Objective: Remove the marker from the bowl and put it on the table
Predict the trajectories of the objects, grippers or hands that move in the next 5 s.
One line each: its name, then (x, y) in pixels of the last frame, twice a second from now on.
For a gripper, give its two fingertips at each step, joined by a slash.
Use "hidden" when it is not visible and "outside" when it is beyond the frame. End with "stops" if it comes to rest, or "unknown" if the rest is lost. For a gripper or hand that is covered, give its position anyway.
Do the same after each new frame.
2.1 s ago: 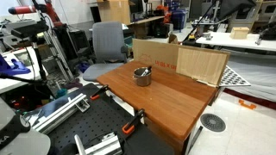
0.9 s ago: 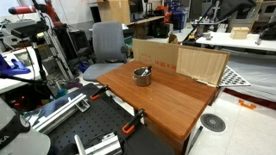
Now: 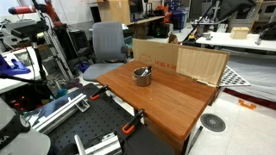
gripper: outside outside outside outside (125, 4)/(117, 6) (129, 22)/(122, 21) (135, 39)/(127, 36) (139, 51)/(132, 47) (144, 61)/(137, 56) (150, 66)/(143, 60) (149, 71)/(143, 65)

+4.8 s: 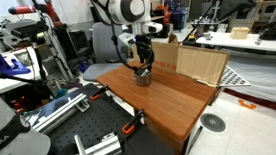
black and white marker: (145, 73) (145, 73) (145, 73) (145, 73) (145, 72) (141, 67) (133, 62) (127, 63) (126, 67) (125, 72) (123, 74)
gripper: (150, 69)/(143, 63) (151, 72)/(145, 66) (152, 72)/(149, 69) (151, 70)/(150, 69) (151, 70)/(149, 69) (149, 61)/(148, 60) (139, 55)/(137, 54) (134, 56)/(132, 55) (134, 64)/(132, 63) (132, 68)/(131, 67) (130, 72)/(129, 71)

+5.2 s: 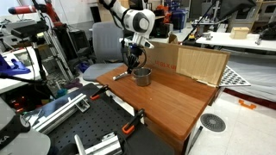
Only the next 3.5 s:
gripper: (129, 74)/(128, 73) (132, 76)/(129, 73) (134, 74)/(129, 70) (135, 70)/(130, 65) (136, 58)/(131, 53) stops

